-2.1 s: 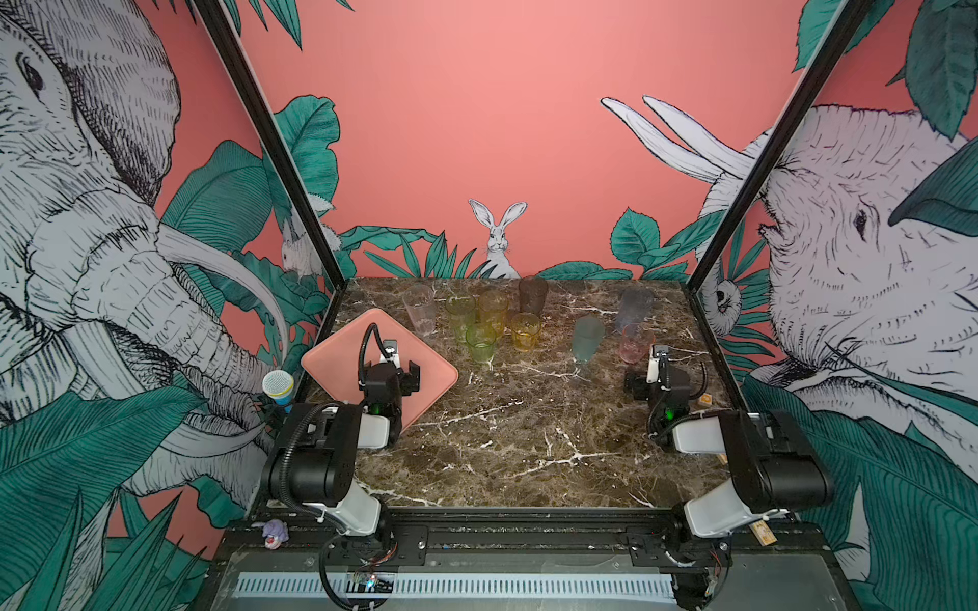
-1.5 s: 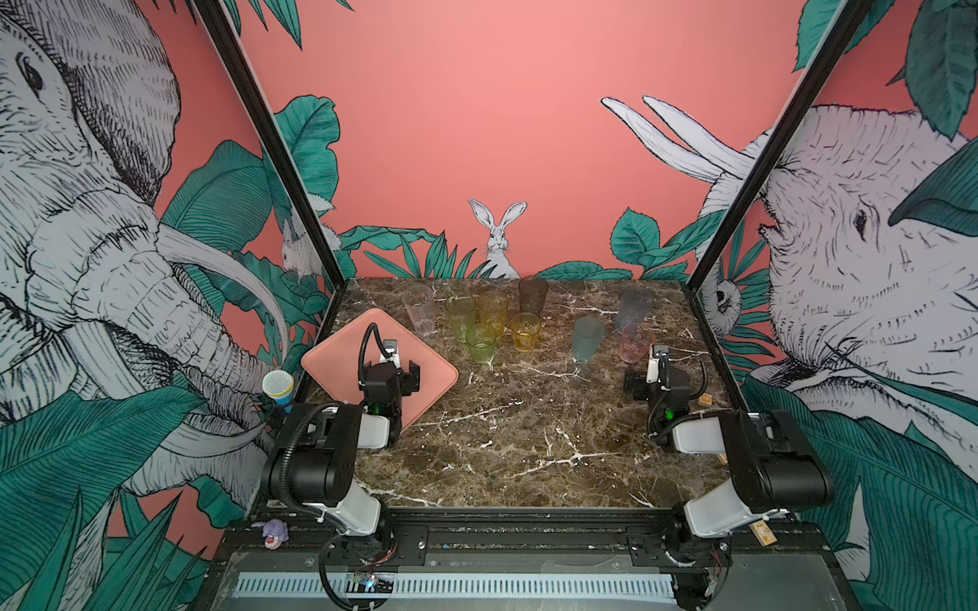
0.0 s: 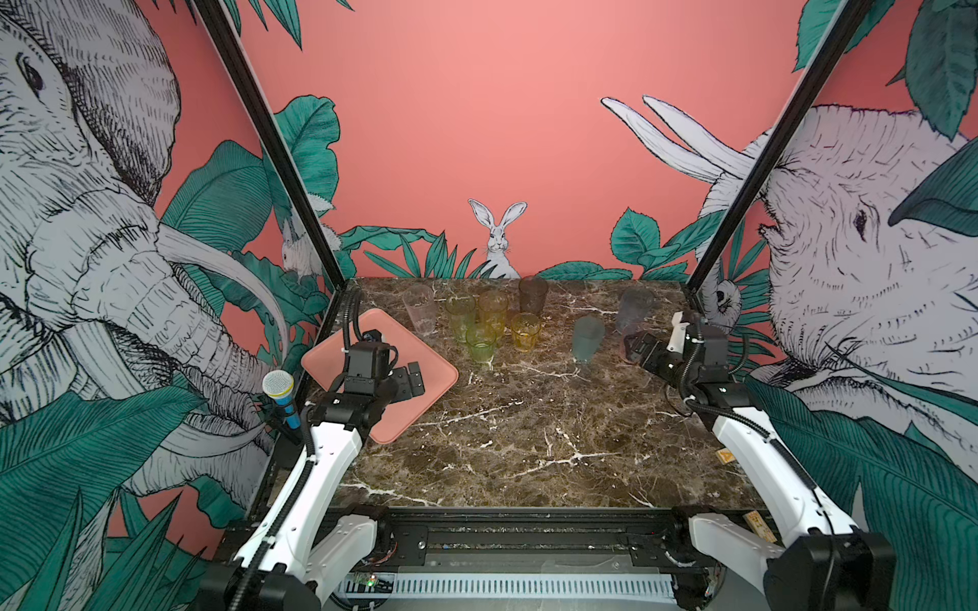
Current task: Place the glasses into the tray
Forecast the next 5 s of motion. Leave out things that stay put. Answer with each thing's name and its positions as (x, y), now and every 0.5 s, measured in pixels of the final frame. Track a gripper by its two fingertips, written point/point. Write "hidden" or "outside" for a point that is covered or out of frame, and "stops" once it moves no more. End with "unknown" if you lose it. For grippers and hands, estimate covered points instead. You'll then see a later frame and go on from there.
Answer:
pink tray: (379, 373) (379, 373) (379, 373) (381, 375) (388, 379) (394, 384) (397, 386) (398, 386) (408, 392) (446, 406) (495, 422)
left gripper: (419, 371)/(396, 376) (425, 387)/(408, 391) (432, 403)/(419, 406) (443, 414)/(432, 417) (460, 417)/(448, 420) (478, 421)/(463, 424) (487, 421)/(469, 424) (479, 420)/(460, 423) (483, 425)/(464, 428) (525, 428)/(509, 433) (578, 429)/(567, 437)
right gripper: (627, 345)/(646, 341) (601, 359)/(618, 351) (575, 373)/(589, 362) (560, 382)/(572, 369) (561, 384)/(574, 371) (563, 386)/(575, 373) (566, 390)/(579, 377) (570, 395)/(582, 382) (570, 396)/(582, 384) (574, 402)/(585, 389) (581, 409)/(590, 396)

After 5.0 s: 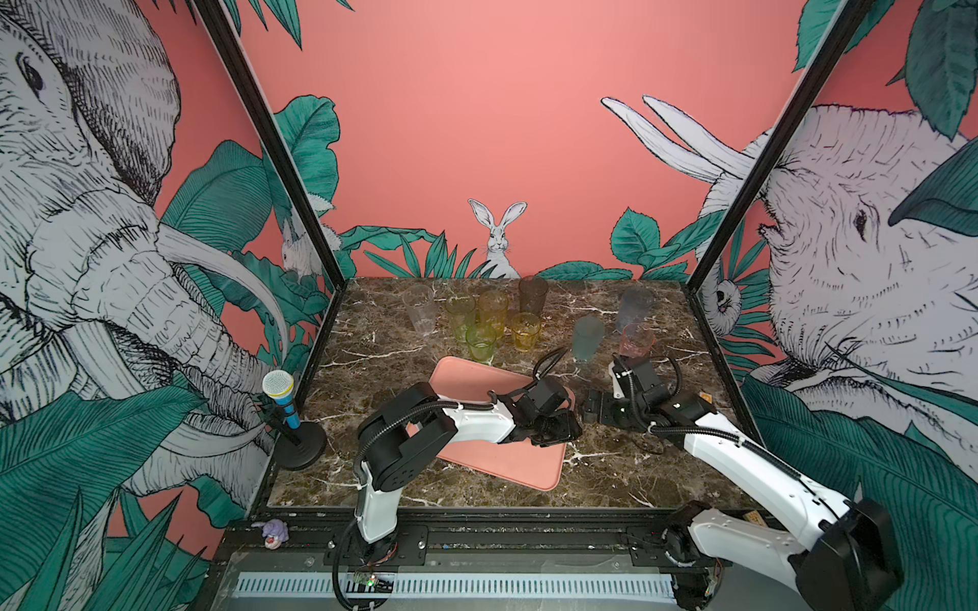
pink tray: (495, 422) (495, 422) (495, 422) (495, 422) (495, 427) (501, 439) (512, 437) (516, 433) stops
left gripper: (578, 429)/(567, 437) (523, 406)/(507, 417) (466, 405)/(448, 414) (461, 409)/(443, 417) (460, 409)/(442, 417) (460, 409)/(442, 417) (460, 409)/(442, 417) (461, 407)/(442, 415) (463, 404)/(443, 412) (462, 376)/(439, 380) (450, 347)/(428, 350)
right gripper: (581, 409)/(590, 396) (584, 425)/(590, 411) (562, 432)/(570, 423) (561, 436)/(569, 428) (559, 436)/(568, 431) (565, 432)/(575, 428) (573, 426)/(585, 423) (578, 422)/(590, 420) (580, 419)/(592, 418) (584, 403)/(599, 400) (585, 398)/(601, 395)

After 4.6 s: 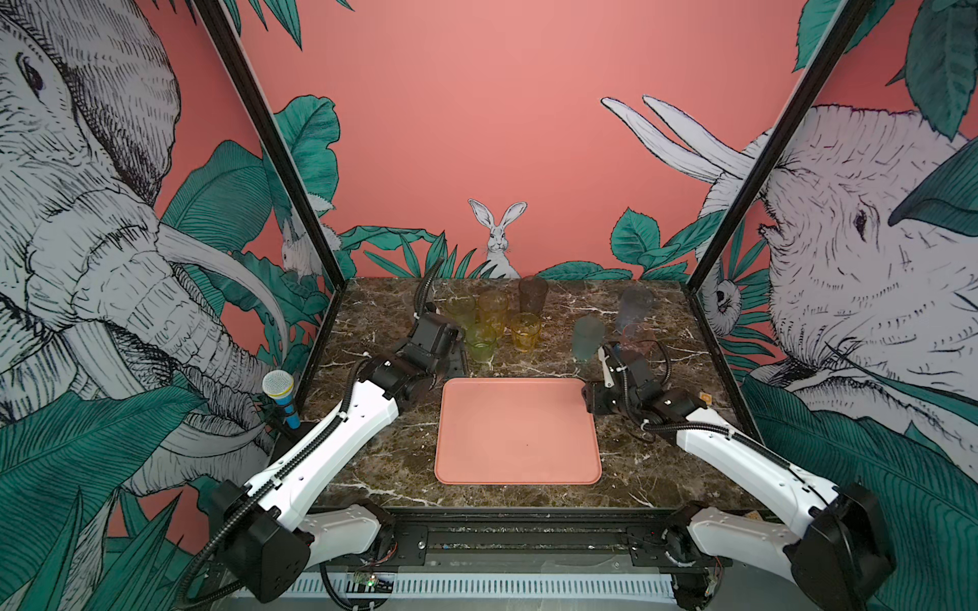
tall clear glass: (420, 312) (420, 312) (420, 312) (420, 312) (420, 312) (420, 312) (423, 312) (420, 315) (405, 328) (417, 366) (432, 377)
left gripper: (462, 370)/(439, 373) (447, 341)/(425, 345) (432, 313)/(412, 317) (420, 291)/(402, 296) (419, 295)/(402, 301) (417, 299)/(402, 305) (417, 301)/(406, 305) (412, 305)/(402, 309) (396, 318)/(386, 322) (406, 351)/(395, 356) (423, 363)/(412, 367)

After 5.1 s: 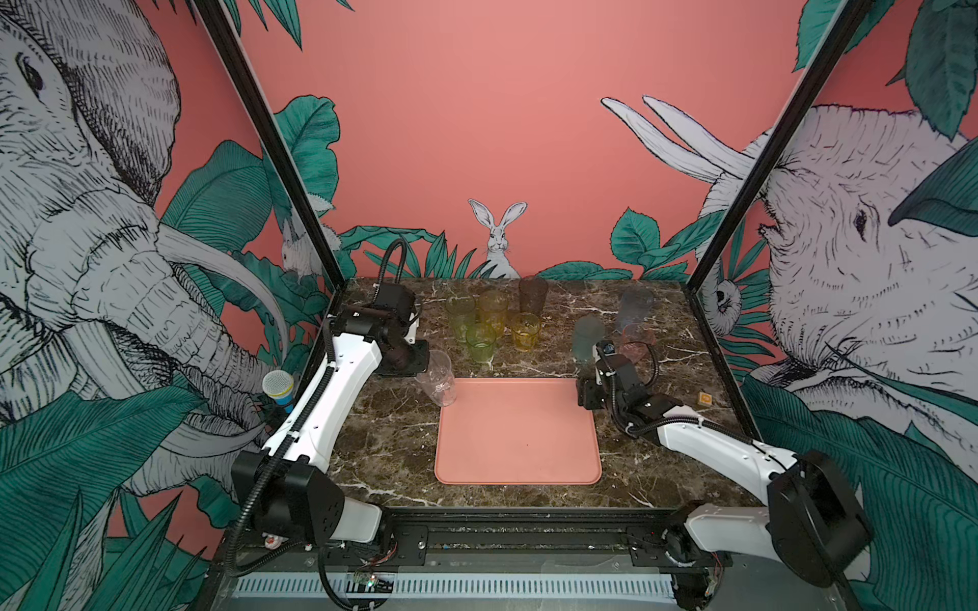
tall clear glass: (436, 377) (445, 377) (455, 377) stops
left gripper: (426, 364)/(416, 368) (437, 364)/(427, 368) (449, 365)/(438, 368) (453, 363)/(440, 366) (456, 360)/(439, 363) (459, 354)/(439, 357) (460, 336)/(439, 339) (463, 318)/(440, 320) (465, 305)/(443, 306) (459, 300)/(439, 302) (457, 301)/(439, 303)

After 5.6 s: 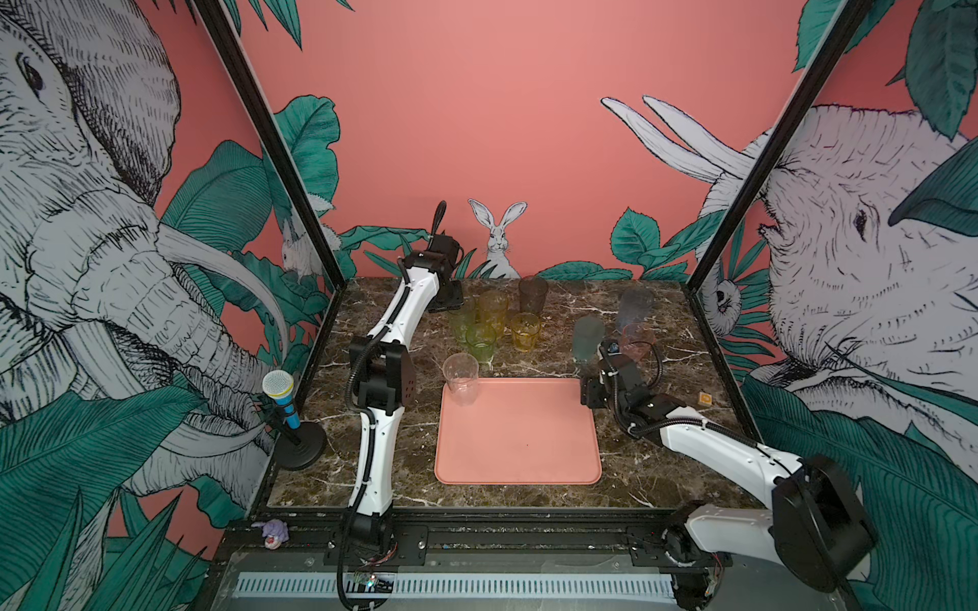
tall yellow-green glass: (462, 319) (459, 319) (455, 319) (451, 319) (440, 317) (424, 334) (421, 373) (433, 410) (446, 420) (454, 417) (459, 414)
left gripper: (460, 305)/(445, 307) (456, 307)/(445, 309) (451, 307)/(440, 309) (447, 307)/(436, 309) (436, 306)/(425, 308) (419, 324)/(409, 326) (416, 364)/(405, 367) (428, 403)/(416, 406) (440, 413)/(428, 416) (449, 408)/(437, 411) (454, 404)/(442, 408)

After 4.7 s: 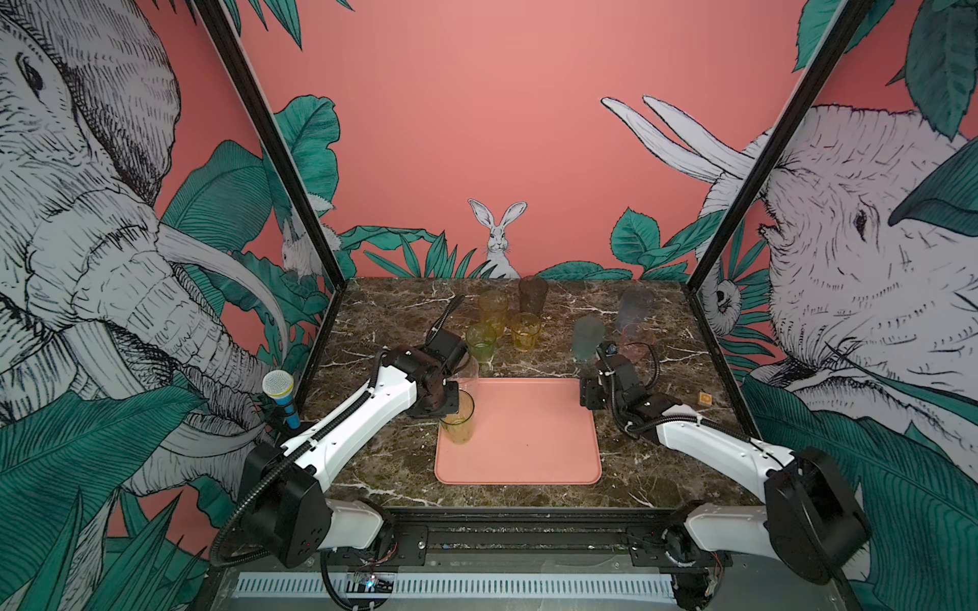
left gripper: (452, 406)/(440, 409) (455, 403)/(443, 406) (457, 402)/(442, 405) (461, 384)/(439, 387) (470, 348)/(447, 351) (486, 315)/(463, 318) (491, 301)/(470, 302) (488, 297)/(469, 298) (494, 302)/(475, 303) stops

